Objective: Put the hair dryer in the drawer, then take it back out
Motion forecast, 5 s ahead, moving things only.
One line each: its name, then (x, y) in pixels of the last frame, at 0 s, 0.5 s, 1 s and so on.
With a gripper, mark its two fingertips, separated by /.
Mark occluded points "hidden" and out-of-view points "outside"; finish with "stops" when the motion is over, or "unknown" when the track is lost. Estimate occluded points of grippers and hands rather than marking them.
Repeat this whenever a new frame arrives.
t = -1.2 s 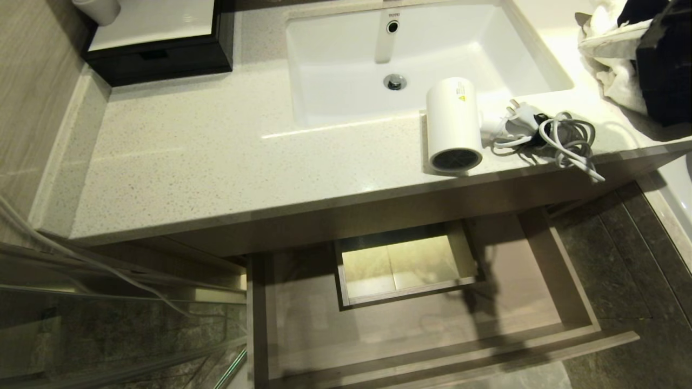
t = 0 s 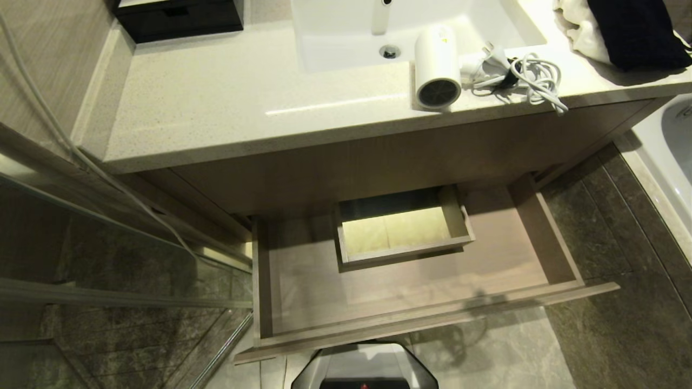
wooden drawer: (410, 266) (408, 242) (408, 232) (409, 227) (413, 223) (419, 226) (424, 240) (425, 247) (425, 249) (422, 236) (412, 197)
robot's right gripper: outside outside outside outside outside outside outside (676, 273)/(678, 272) (641, 315)/(642, 314) (617, 294)/(618, 293) (611, 188)/(612, 188)

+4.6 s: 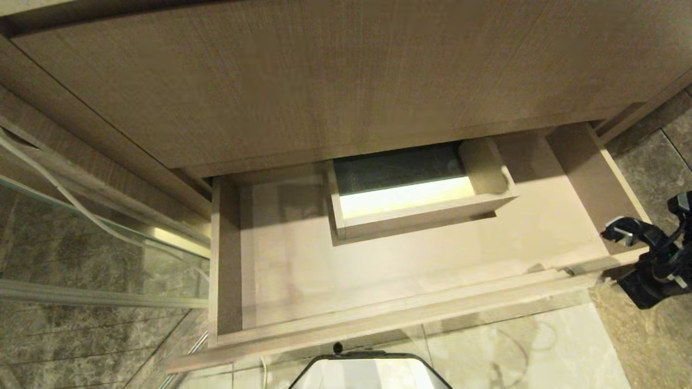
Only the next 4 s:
wooden drawer: (421, 231) (410, 189) (411, 170) stops
robot's right gripper: (612, 282)/(613, 281) (612, 183)/(613, 182) (621, 194)/(622, 194) (651, 199)/(653, 199) outside outside outside outside outside

